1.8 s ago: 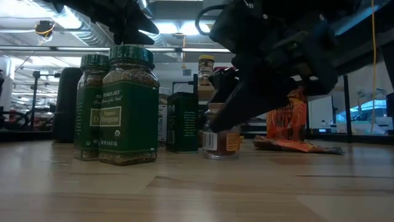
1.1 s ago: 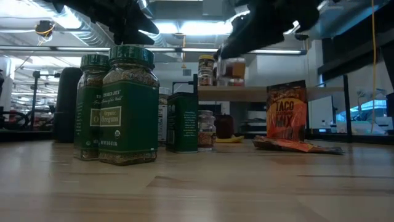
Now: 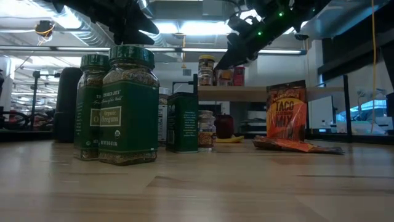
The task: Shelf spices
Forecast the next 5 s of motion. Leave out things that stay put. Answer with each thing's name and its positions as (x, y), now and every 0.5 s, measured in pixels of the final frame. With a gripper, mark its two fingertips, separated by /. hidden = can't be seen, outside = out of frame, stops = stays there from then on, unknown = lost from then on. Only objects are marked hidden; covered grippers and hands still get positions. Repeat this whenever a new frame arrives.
robot's right gripper: (217, 68)/(221, 69) (215, 65)/(222, 66) (222, 44)/(228, 44) (216, 28)/(223, 32) (220, 38)/(228, 42) (224, 64)/(231, 65) (219, 71)/(226, 72) (222, 71)/(226, 71) (222, 71)/(228, 72) (220, 65)/(228, 66) (236, 53)/(245, 55)

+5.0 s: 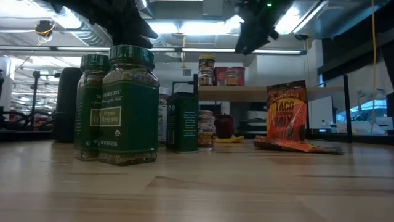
small glass saffron jar: (231, 76) (232, 76) (232, 76) (232, 76) (229, 76) (228, 76) (227, 76) (226, 76) stops
robot's right gripper: (236, 53)/(245, 55) (242, 72)/(250, 74) (235, 80)/(242, 79) (233, 78)/(240, 78) (230, 80)/(235, 80) (233, 82)/(240, 81) (228, 80)/(235, 79) (225, 76)/(230, 77) (228, 77)/(234, 76) (228, 78)/(235, 76) (225, 82)/(232, 81)

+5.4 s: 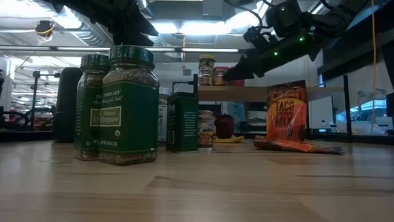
small glass saffron jar: (205, 131) (205, 131) (205, 131) (205, 131) (205, 131) (205, 131) (205, 131) (205, 131) (210, 129) (226, 129) (233, 130)
robot's right gripper: (222, 78)/(226, 79) (216, 68)/(219, 69) (202, 59)/(208, 59) (201, 61)/(210, 59) (211, 37)/(216, 37) (224, 51)/(220, 56) (214, 105)/(209, 105) (203, 120)/(196, 121) (204, 120)/(203, 120) (224, 122)/(230, 123) (225, 118)/(233, 117)

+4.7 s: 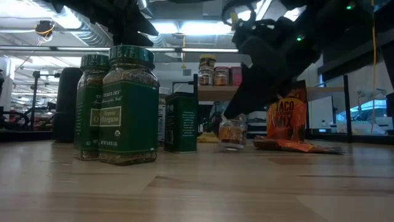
small glass saffron jar: (233, 129) (233, 131) (230, 131) (218, 131) (211, 131) (211, 131) (211, 131) (206, 131) (202, 131) stops
robot's right gripper: (228, 119)/(234, 119) (220, 96)/(227, 98) (239, 115)/(233, 111) (234, 124)/(225, 124) (240, 109)/(226, 114) (237, 105)/(224, 108) (219, 108)/(213, 108) (231, 115)/(220, 119) (231, 110)/(217, 112) (203, 98)/(191, 100) (205, 123)/(190, 121)

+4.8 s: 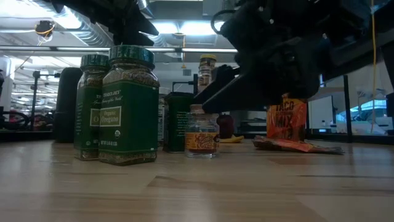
small glass saffron jar: (202, 131) (201, 131) (203, 123) (216, 90) (234, 64) (239, 74) stops
robot's right gripper: (204, 110)/(190, 109) (202, 124)/(186, 122) (195, 124)/(187, 122) (207, 77)/(205, 79) (229, 56)/(235, 56) (233, 71)/(239, 72) (231, 71)/(239, 73) (249, 72)/(255, 74) (235, 84)/(242, 84) (233, 79)/(241, 78) (246, 82)/(252, 80)

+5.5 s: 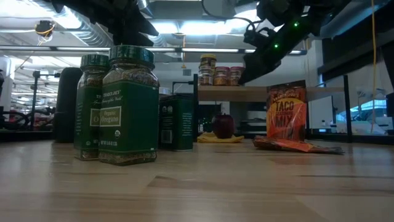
green spice tin: (175, 123) (175, 123) (175, 123) (175, 123) (175, 123) (175, 123) (175, 123) (175, 123) (175, 123) (175, 123) (194, 137)
orange taco seasoning packet: (286, 113) (286, 113) (286, 113) (286, 113) (286, 113) (287, 113) (292, 115) (302, 117) stops
robot's left gripper: (154, 44)/(158, 35) (154, 44)/(158, 35) (153, 44)/(158, 35) (154, 45)/(158, 35) (154, 46)/(159, 36) (154, 46)/(159, 35) (154, 45)/(159, 35) (154, 45)/(159, 35) (157, 39)/(160, 29) (160, 50)/(163, 40) (163, 62)/(166, 54)
robot's right gripper: (239, 84)/(246, 82) (238, 67)/(243, 67) (237, 57)/(238, 61) (241, 80)/(241, 77) (268, 70)/(269, 66) (283, 76)/(284, 74) (307, 100)/(310, 92) (296, 84)/(301, 78) (230, 33)/(235, 38) (179, 83)/(186, 85) (225, 109)/(226, 102)

